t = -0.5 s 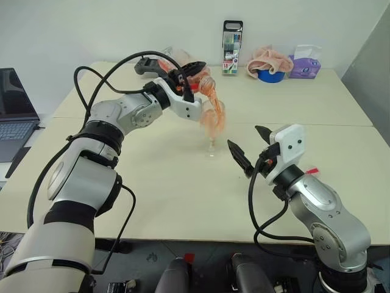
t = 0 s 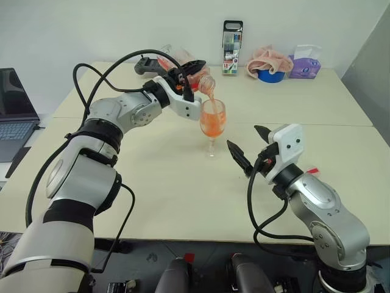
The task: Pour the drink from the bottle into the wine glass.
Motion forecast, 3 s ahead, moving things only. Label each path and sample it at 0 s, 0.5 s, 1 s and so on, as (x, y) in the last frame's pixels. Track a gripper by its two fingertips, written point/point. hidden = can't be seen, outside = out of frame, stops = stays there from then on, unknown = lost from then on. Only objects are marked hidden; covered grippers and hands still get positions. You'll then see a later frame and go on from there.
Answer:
clear plastic bottle with orange drink: (183, 68) (165, 80) (146, 91) (135, 106) (135, 117) stops
left gripper: (206, 62)/(196, 84) (173, 69)/(176, 84) (139, 77)/(156, 84) (118, 89)/(143, 91) (117, 99)/(143, 101) (116, 91)/(143, 97) (115, 83)/(143, 92)
right gripper: (227, 140)/(254, 126) (218, 122)/(243, 105) (209, 104)/(232, 84) (195, 97)/(216, 76) (183, 105)/(202, 81) (191, 103)/(209, 75) (199, 101)/(216, 70)

